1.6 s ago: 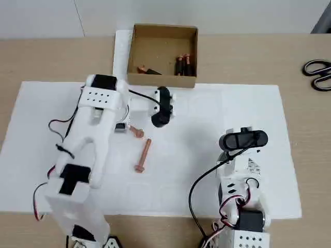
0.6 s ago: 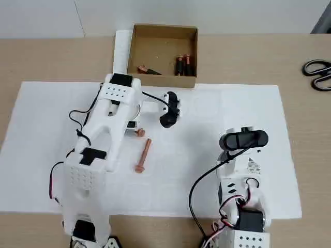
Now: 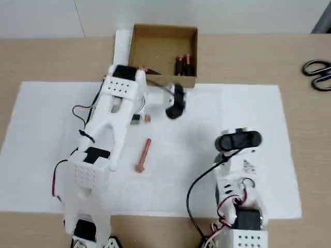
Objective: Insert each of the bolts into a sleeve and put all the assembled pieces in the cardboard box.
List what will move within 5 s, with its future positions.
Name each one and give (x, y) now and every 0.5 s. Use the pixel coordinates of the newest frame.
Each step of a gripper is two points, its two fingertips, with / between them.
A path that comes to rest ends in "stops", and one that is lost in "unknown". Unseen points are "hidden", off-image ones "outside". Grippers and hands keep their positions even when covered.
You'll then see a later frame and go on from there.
copper bolt: (134, 117) (135, 97) (136, 77) (161, 64) (193, 76) (198, 85) (199, 90) (200, 103) (200, 116) (203, 115) (212, 107)
black sleeve: hidden hidden hidden (204, 113) hidden hidden hidden hidden (199, 117) (202, 116) (211, 108)
left gripper: (138, 120)/(139, 115) (138, 97)/(136, 93) (139, 74)/(132, 72) (168, 56)/(154, 55) (204, 67)/(187, 66) (208, 78)/(193, 76) (208, 84)/(193, 81) (216, 100)/(196, 91) (206, 92)/(178, 78) (144, 71)/(126, 66) (84, 96)/(80, 95)
right gripper: (224, 137)/(233, 135) (216, 126)/(227, 125) (208, 116)/(222, 114) (197, 112)/(211, 109) (190, 115)/(204, 112) (191, 113)/(206, 109) (193, 111)/(207, 106) (193, 112)/(208, 107) (191, 115)/(206, 110) (194, 114)/(208, 110) (198, 86)/(211, 82)

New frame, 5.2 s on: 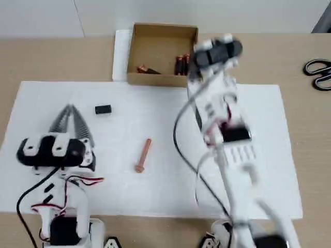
copper bolt: (143, 156) (143, 156) (143, 156) (143, 156) (143, 156) (143, 156) (143, 156) (144, 156) (144, 156) (141, 149) (131, 133)
left gripper: (72, 104)/(69, 104) (55, 107)/(51, 107) (74, 115)/(70, 115) (115, 132)/(105, 128) (148, 147)/(132, 140) (148, 158)/(130, 148) (155, 165)/(134, 152) (152, 162)/(136, 153) (148, 158)/(138, 154) (141, 151)/(136, 147) (128, 136)/(127, 130)
right gripper: (192, 64)/(204, 60) (167, 48)/(177, 45) (164, 53)/(179, 50) (173, 48)/(189, 45) (190, 44)/(205, 42) (228, 43)/(238, 43) (227, 44)/(237, 44) (224, 48)/(233, 48) (221, 51)/(229, 52) (217, 60)/(225, 60) (213, 76)/(221, 76)

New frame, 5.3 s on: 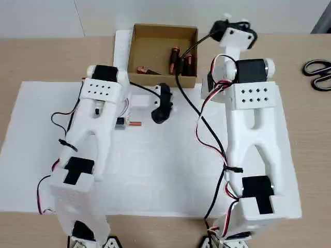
copper bolt: (125, 123) (125, 141) (125, 141) (125, 141) (125, 141) (125, 141) (125, 140) (103, 133) (75, 124) (47, 115) (47, 149)
left gripper: (120, 127)/(121, 120) (113, 147)/(115, 133) (131, 130)/(113, 125) (128, 131)/(115, 123) (120, 137)/(117, 124) (112, 142)/(120, 124) (112, 144)/(117, 132) (92, 134)/(93, 128) (67, 121)/(64, 119) (41, 107)/(35, 111) (43, 141)/(36, 145)
right gripper: (211, 86)/(219, 86) (203, 95)/(210, 95) (204, 125)/(211, 123) (213, 133)/(220, 132) (224, 137)/(231, 136) (235, 140)/(242, 140) (237, 141)/(244, 141) (219, 132)/(227, 131) (197, 122)/(206, 119) (175, 112)/(184, 107) (127, 103)/(139, 95)

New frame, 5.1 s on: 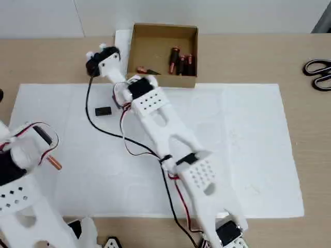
copper bolt: (48, 156) (47, 154) (35, 147) (35, 147) (35, 147) (36, 147) (50, 143) (89, 134) (101, 118) (111, 97) (116, 88)
black sleeve: (103, 111) (95, 113) (94, 113) hidden hidden (86, 116) hidden hidden (195, 113) (201, 113) (206, 124)
left gripper: (43, 148)/(37, 152) (40, 143)/(33, 148) (34, 141)/(25, 146) (33, 140)/(25, 145) (34, 140)/(25, 145) (34, 140)/(26, 145) (50, 136)/(40, 140) (93, 128)/(81, 130) (104, 110)/(92, 112) (114, 86)/(102, 89) (120, 76)/(108, 80)
right gripper: (118, 101)/(130, 93) (100, 118)/(113, 105) (97, 119)/(107, 107) (94, 122)/(103, 110) (90, 123)/(98, 113) (102, 111)/(109, 104) (144, 89)/(152, 85) (179, 87)/(189, 85) (188, 110)/(200, 107) (195, 117)/(208, 115) (200, 133)/(215, 130)

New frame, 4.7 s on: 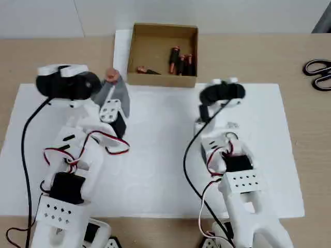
copper bolt: (116, 88) (117, 88) (117, 88) (117, 88) (117, 88) (117, 88) (117, 88) (117, 88) (117, 91) (117, 105) (115, 100)
black sleeve: (204, 113) (208, 132) hidden (213, 153) (213, 153) (212, 152) (212, 152) (211, 152) (210, 146) hidden hidden
left gripper: (119, 76)/(108, 80) (121, 76)/(109, 80) (121, 77)/(109, 80) (121, 77)/(109, 80) (121, 77)/(109, 80) (121, 77)/(109, 80) (121, 77)/(109, 80) (121, 77)/(109, 80) (121, 80)/(109, 83) (122, 95)/(110, 97) (118, 86)/(105, 89)
right gripper: (198, 119)/(210, 116) (201, 142)/(218, 139) (201, 145)/(218, 142) (199, 146)/(218, 142) (205, 148)/(223, 144) (207, 149)/(224, 145) (205, 150)/(221, 146) (206, 152)/(219, 148) (203, 147)/(214, 144) (197, 144)/(208, 141) (191, 136)/(203, 130)

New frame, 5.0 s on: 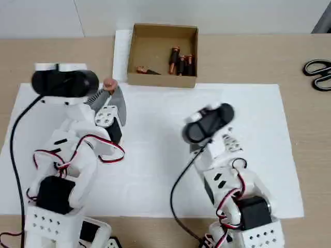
copper bolt: (115, 100) (141, 76) (157, 68) (171, 79) (174, 91) (175, 96) (177, 99) (180, 102) (180, 104) (172, 114) (178, 120)
black sleeve: hidden (190, 109) (188, 114) (187, 118) (187, 119) hidden hidden hidden hidden (178, 120) (179, 120)
left gripper: (118, 86)/(105, 89) (143, 61)/(130, 64) (159, 53)/(144, 56) (174, 67)/(158, 69) (179, 83)/(162, 82) (180, 91)/(164, 88) (183, 97)/(169, 92) (187, 102)/(173, 97) (186, 104)/(173, 98) (178, 115)/(163, 110) (187, 132)/(161, 116)
right gripper: (191, 136)/(203, 130) (182, 107)/(197, 101) (179, 111)/(193, 105) (179, 116)/(192, 109) (178, 117)/(191, 110) (176, 117)/(190, 109) (173, 117)/(187, 110) (170, 117)/(184, 110) stops

